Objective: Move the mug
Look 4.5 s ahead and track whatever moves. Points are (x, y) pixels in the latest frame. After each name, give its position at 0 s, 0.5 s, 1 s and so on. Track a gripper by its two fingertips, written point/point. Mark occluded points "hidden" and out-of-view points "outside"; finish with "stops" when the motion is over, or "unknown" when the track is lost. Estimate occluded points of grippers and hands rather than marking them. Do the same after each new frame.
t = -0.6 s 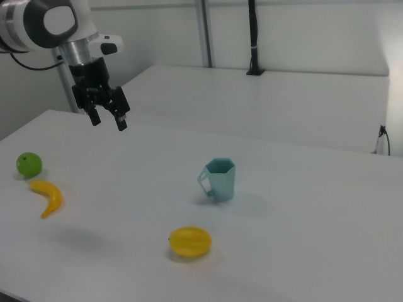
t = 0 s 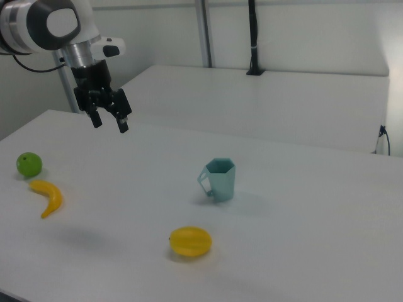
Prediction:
teal hexagonal mug: (219, 179) (219, 179) (219, 179) (219, 179) (192, 175) (163, 171) (145, 170) (140, 176) (136, 182) (134, 184)
gripper: (124, 132)/(101, 127) (151, 143)/(135, 133) (191, 177)/(183, 162) (204, 191)/(200, 181) (208, 191)/(206, 187) (172, 173)/(169, 169) (131, 188)/(126, 187) (130, 194)/(123, 194) (134, 199)/(114, 199) (127, 159)/(106, 159)

